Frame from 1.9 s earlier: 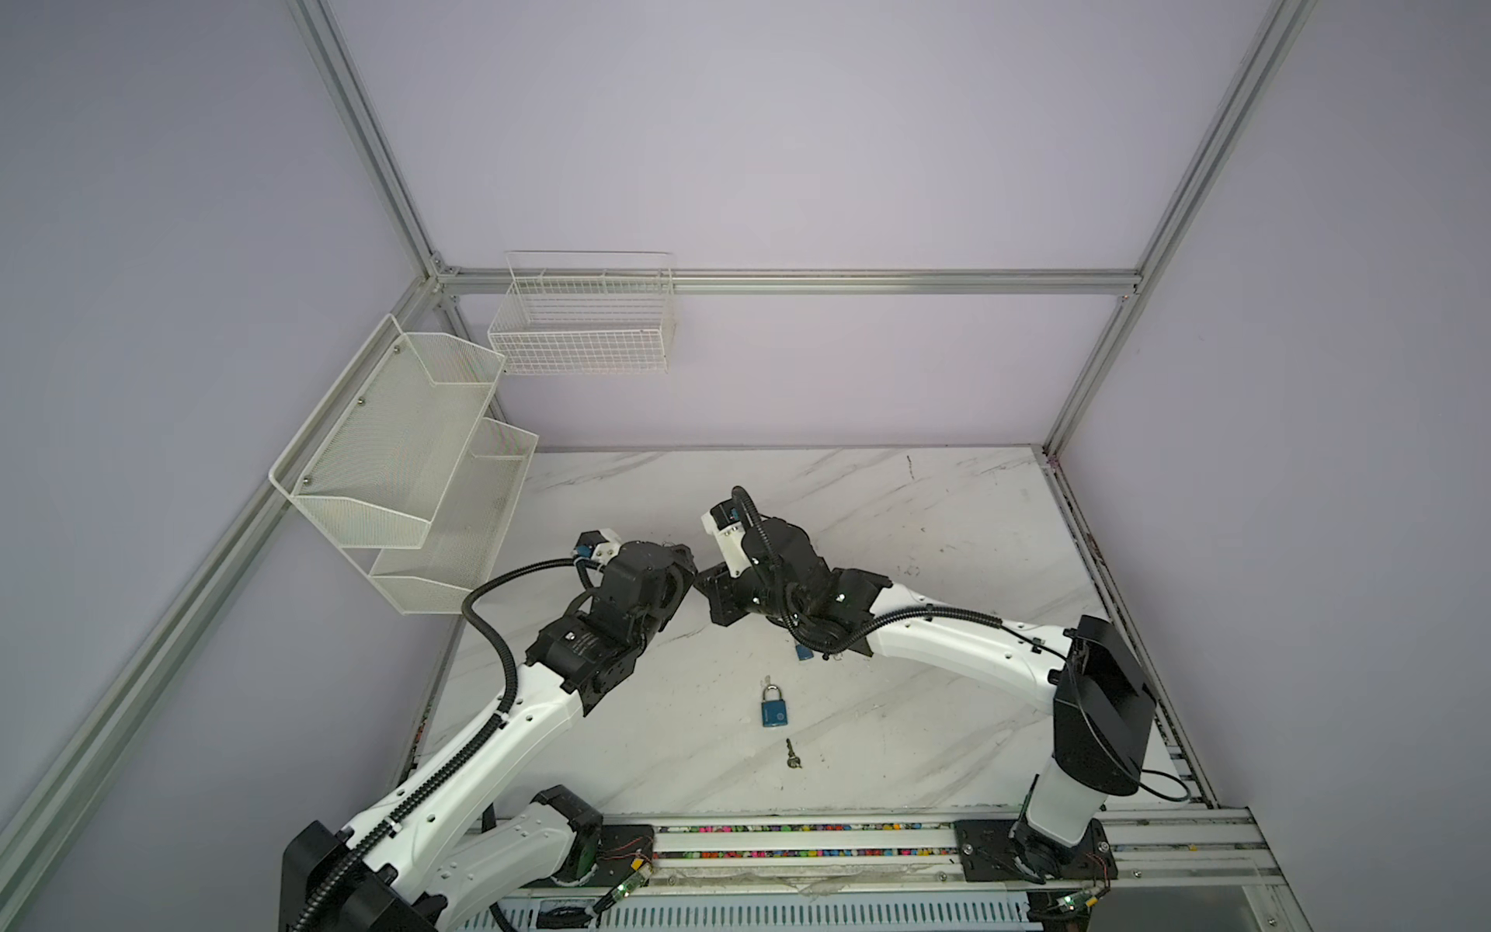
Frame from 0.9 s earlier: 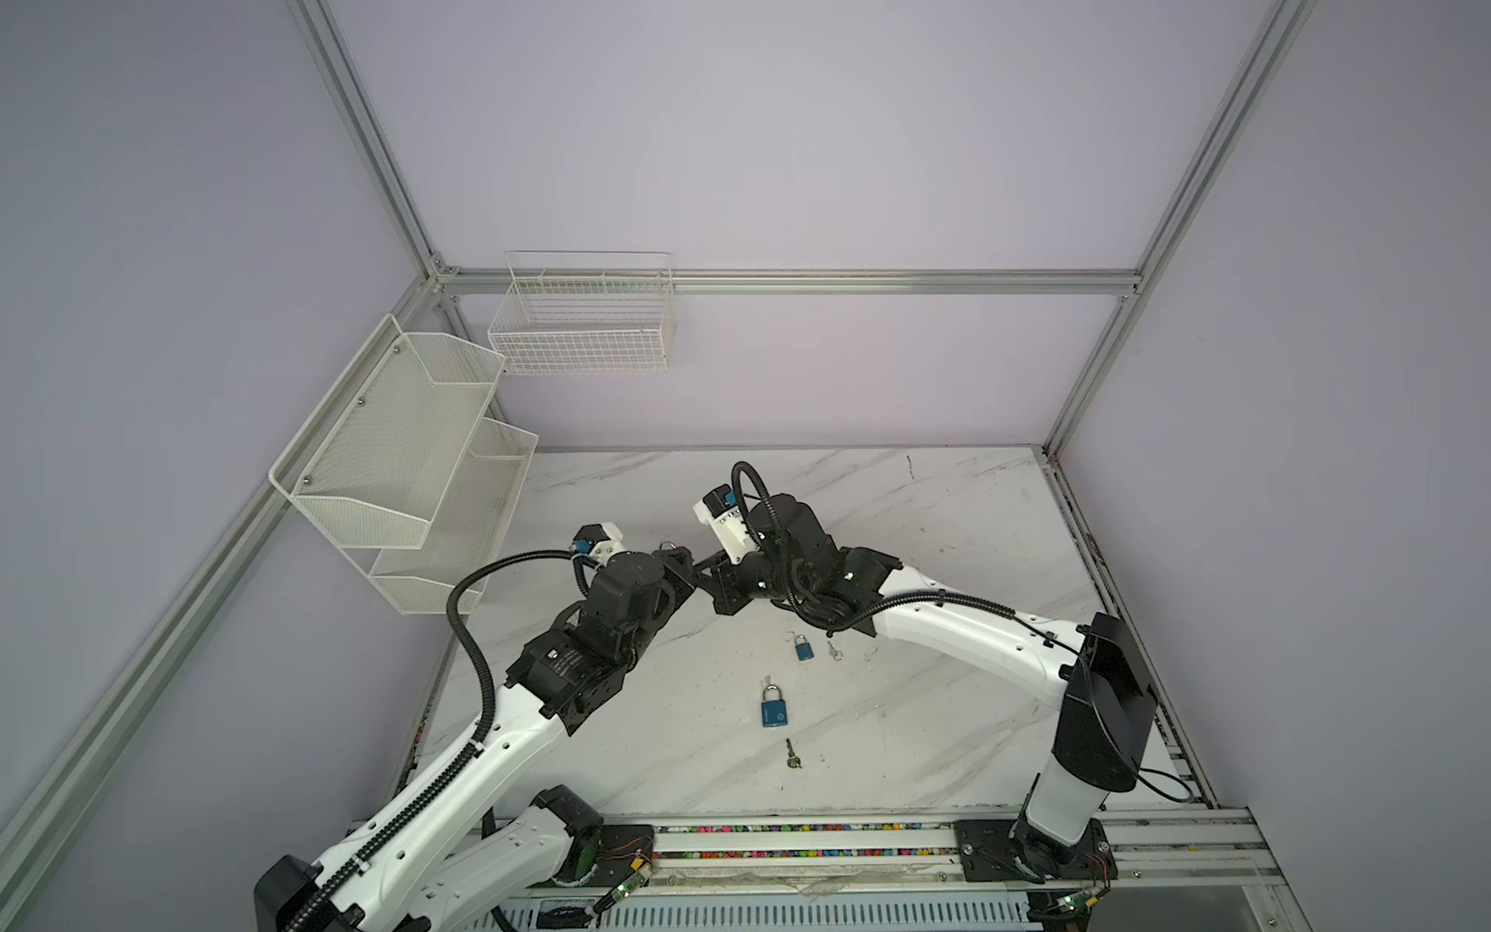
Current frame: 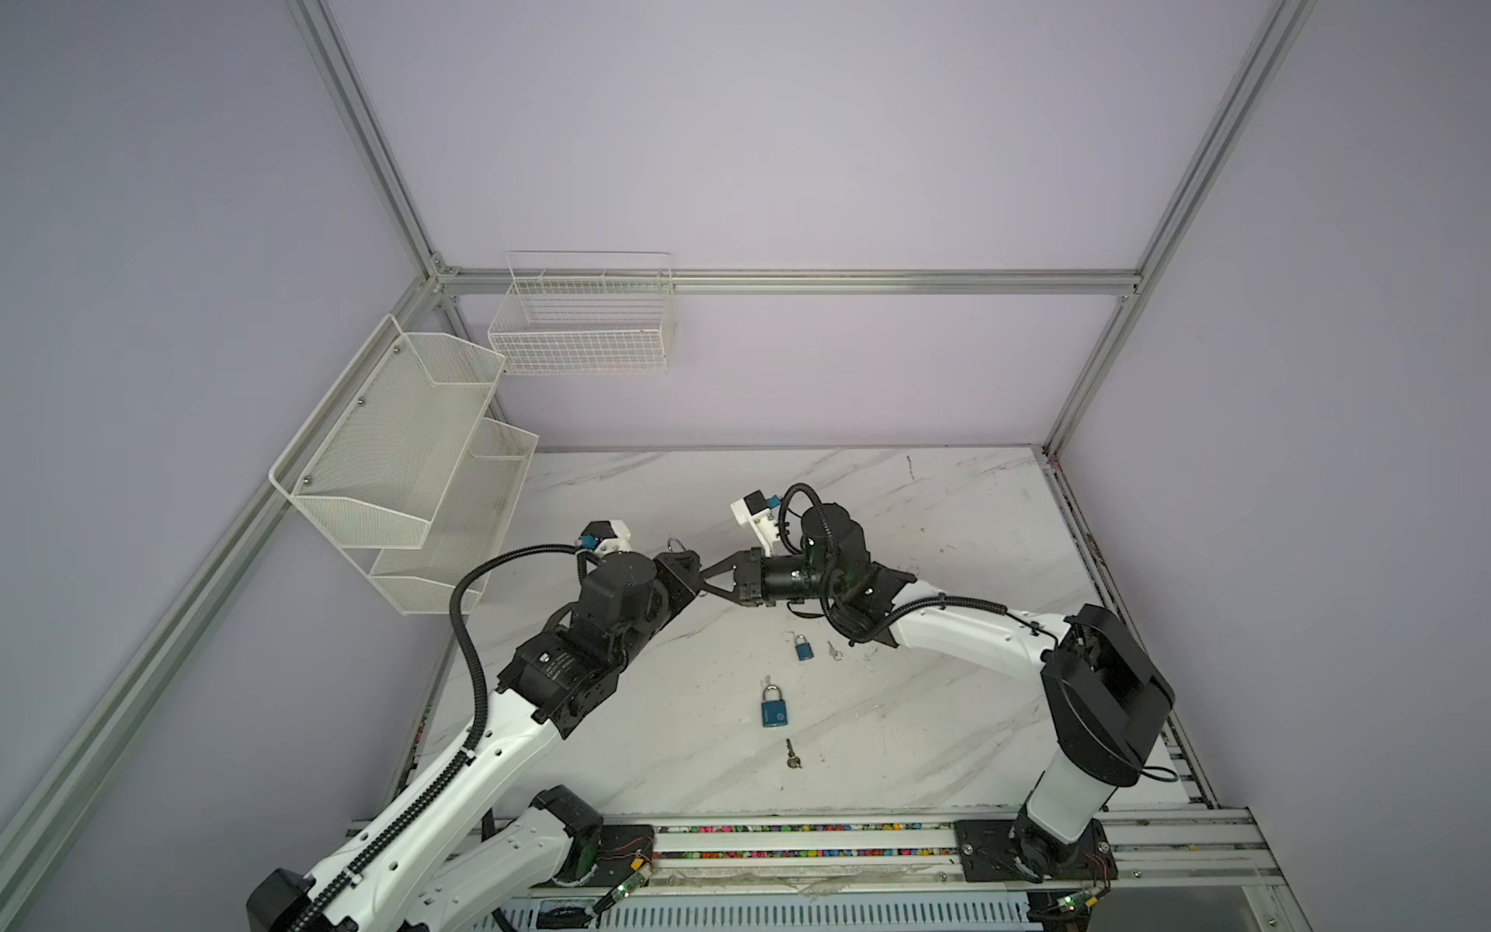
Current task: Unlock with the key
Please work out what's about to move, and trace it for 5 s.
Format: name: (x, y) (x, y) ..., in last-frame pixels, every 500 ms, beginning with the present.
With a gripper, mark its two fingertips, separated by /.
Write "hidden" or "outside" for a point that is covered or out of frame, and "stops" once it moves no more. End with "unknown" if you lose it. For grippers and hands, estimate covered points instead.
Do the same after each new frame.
black padlock: (680, 555) (683, 564) (694, 567) (706, 570) (711, 571) (714, 570) (721, 573) (726, 574) (723, 573) (722, 573) hidden
dark-headed key: (697, 578) (724, 562) hidden hidden hidden hidden (769, 552) hidden hidden (769, 552) (769, 552)
robot's left gripper: (687, 571)/(698, 561) (682, 577)/(696, 569) (690, 578)/(706, 581) (706, 567)/(722, 573) (705, 570)/(721, 578) (704, 573)/(721, 580) (710, 572)/(726, 580) (713, 571)/(729, 580) (711, 566)/(727, 575) (704, 581)/(720, 584) (712, 597)/(727, 598)
robot's right gripper: (692, 582)/(693, 582) (725, 562)/(741, 559) (735, 540)/(767, 529) (703, 544)/(740, 529) (708, 538)/(745, 521) (729, 545)/(764, 528) (732, 534)/(770, 515) (727, 545)/(764, 526) (739, 558)/(774, 538) (788, 541)/(830, 530) (815, 572)/(854, 571)

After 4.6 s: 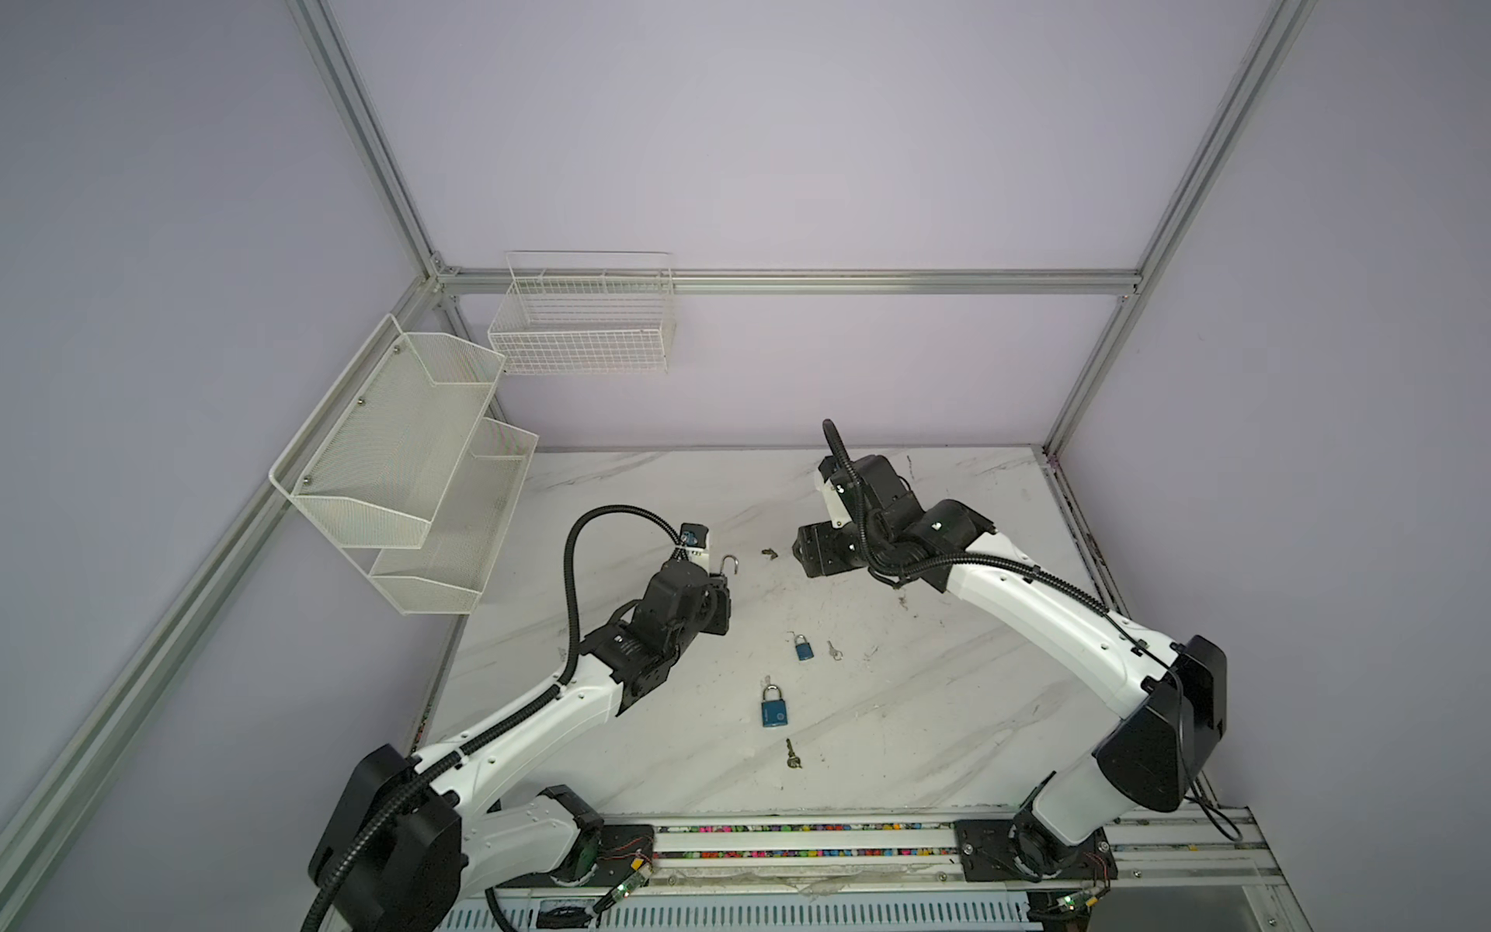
black padlock: (722, 573) hidden (706, 620) (706, 620) hidden hidden hidden hidden hidden hidden hidden
robot's left gripper: (707, 579)/(723, 582) (709, 604)/(724, 604) (700, 617)/(715, 617) (699, 620)/(713, 620) (692, 607)/(718, 605) (712, 592)/(742, 584) (740, 593)/(768, 582) (751, 590)/(778, 580) stops
robot's right gripper: (795, 549)/(836, 540) (815, 577)/(854, 576) (813, 584)/(851, 584) (814, 590)/(852, 590) (817, 599)/(855, 599) (831, 638)/(865, 640) (832, 646)/(855, 647) (833, 647)/(845, 648) stops

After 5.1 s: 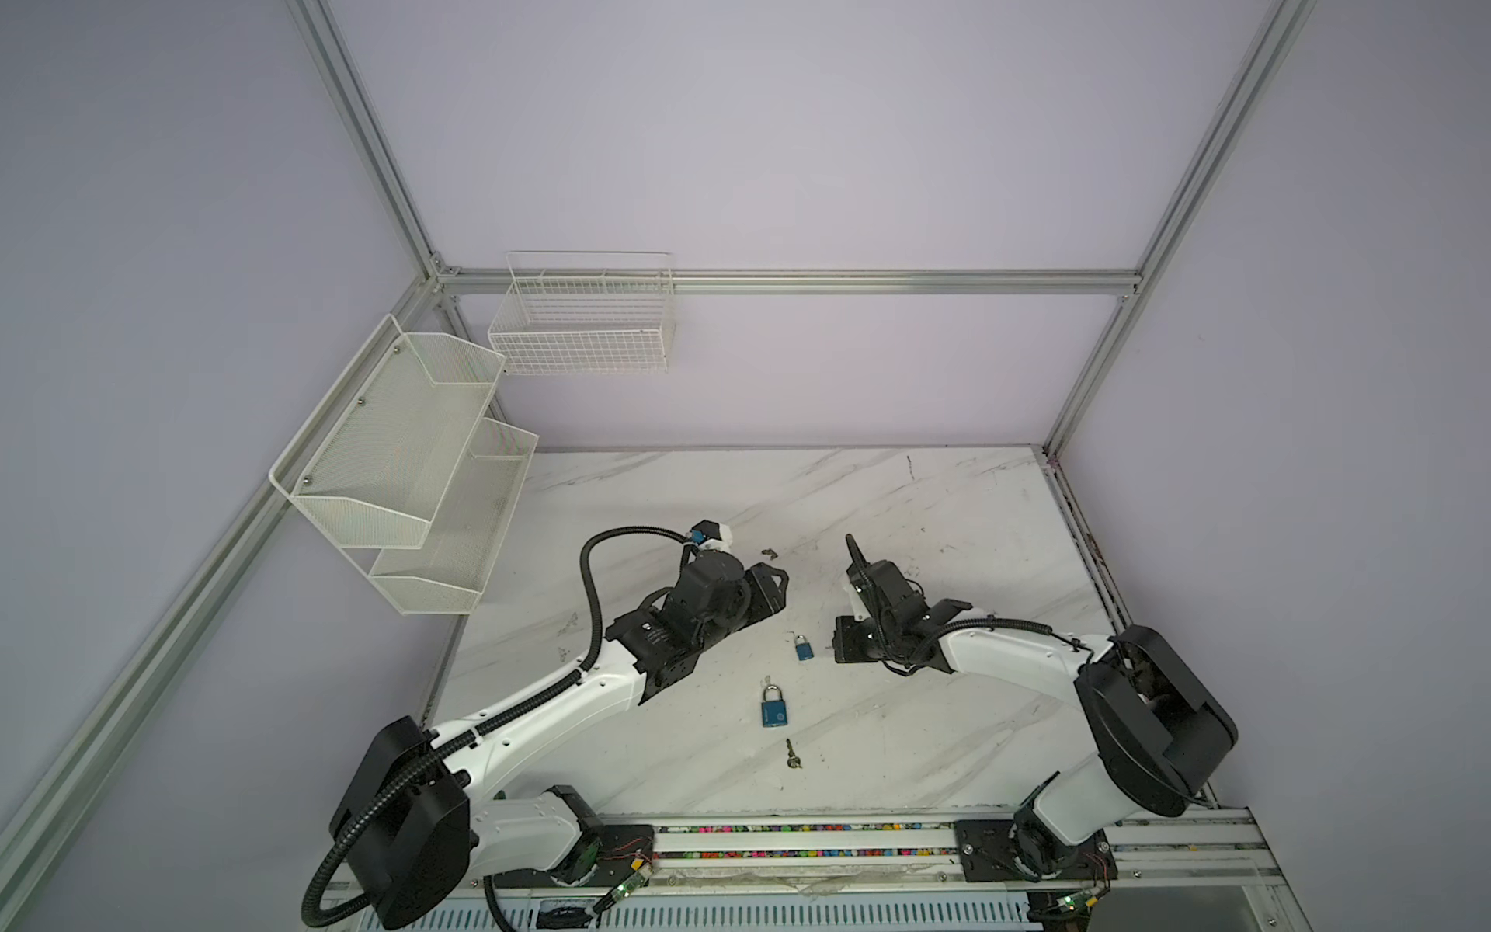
small silver key: (834, 650) hidden hidden hidden (764, 547) (763, 547) (761, 551) (771, 547) (784, 542) (797, 537) (805, 540)
robot's left gripper: (761, 589)/(787, 576) (780, 578)/(797, 558) (796, 574)/(798, 542) (775, 561)/(767, 530) (777, 557)/(767, 527) (777, 557)/(766, 527) (769, 547)/(761, 528) (767, 540)/(765, 535) (766, 540)/(766, 539) (776, 514)/(777, 513) (824, 511)/(825, 511)
robot's right gripper: (834, 644)/(836, 644) (830, 602)/(831, 602) (802, 540)/(804, 540) (781, 544)/(782, 544) (767, 551)/(768, 551) (766, 547)/(767, 547) (773, 551)/(774, 551) (774, 553)/(775, 553) (774, 549)/(776, 549) (810, 530)/(822, 529) (817, 544)/(821, 543)

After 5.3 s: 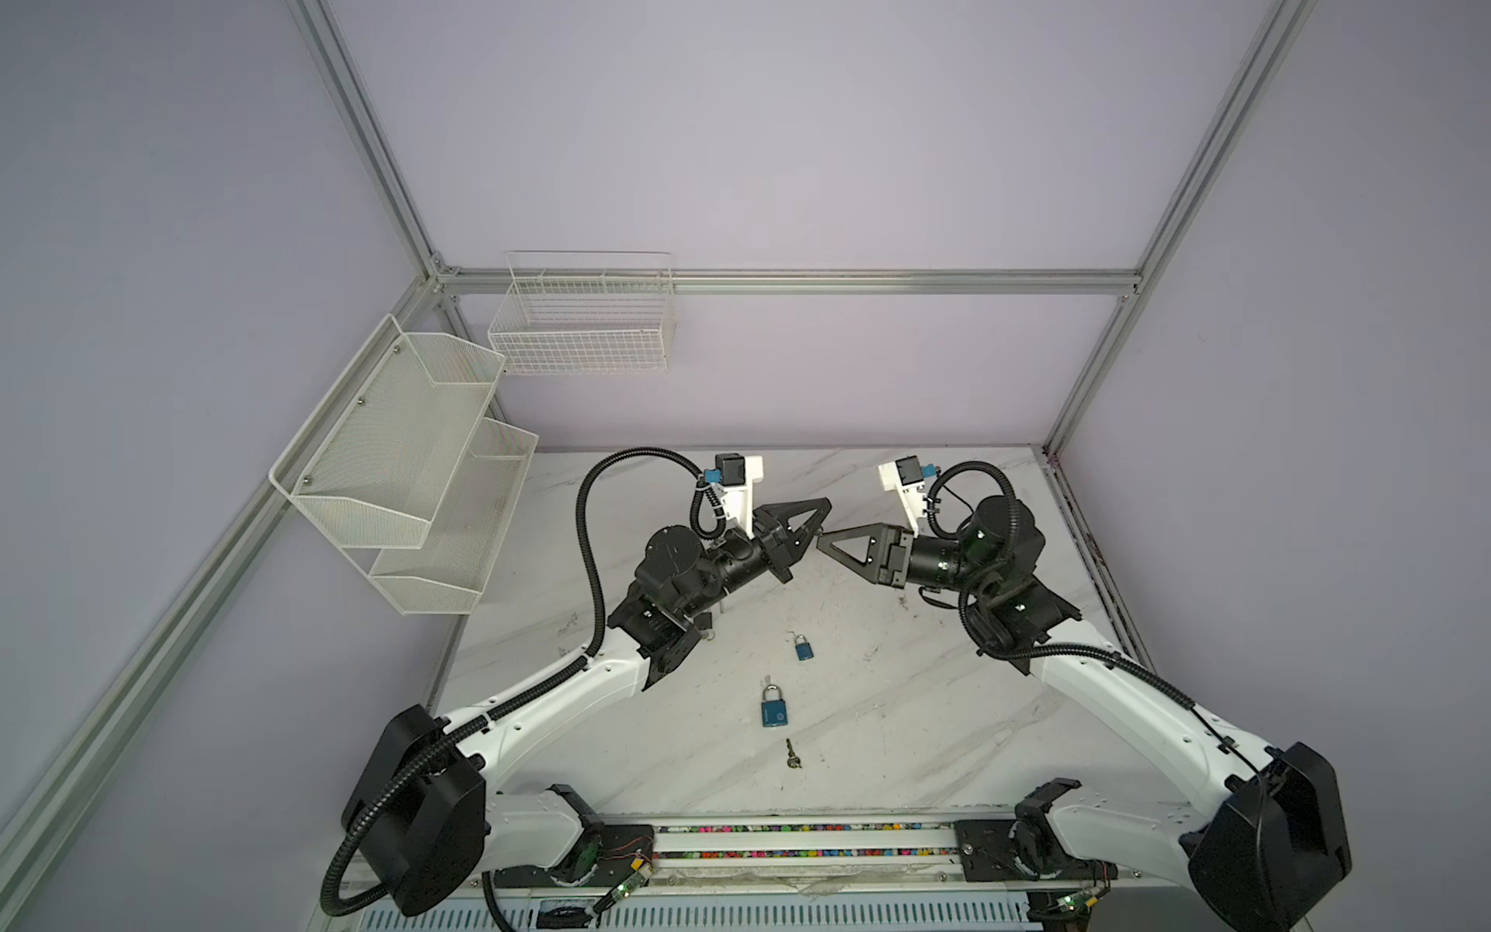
small silver key: (811, 538) (812, 535) (813, 532) (816, 520) (821, 504) (821, 499) (820, 497) (819, 507) (818, 528) (819, 536) (819, 541)
robot's left gripper: (828, 504)/(829, 504) (830, 503)/(831, 503) (832, 504)/(833, 504) (816, 487)/(832, 493) (805, 471)/(817, 474) (816, 476)/(824, 478) (822, 478)/(823, 478) (819, 486)/(819, 486) (828, 516)/(828, 517) stops
robot's right gripper: (820, 542)/(821, 541) (818, 535)/(818, 534) (819, 534)/(819, 533) (826, 522)/(825, 522) (831, 511)/(831, 511) (824, 508)/(824, 508) (825, 504)/(824, 504) (821, 509)/(820, 511) (819, 534)/(818, 532) stops

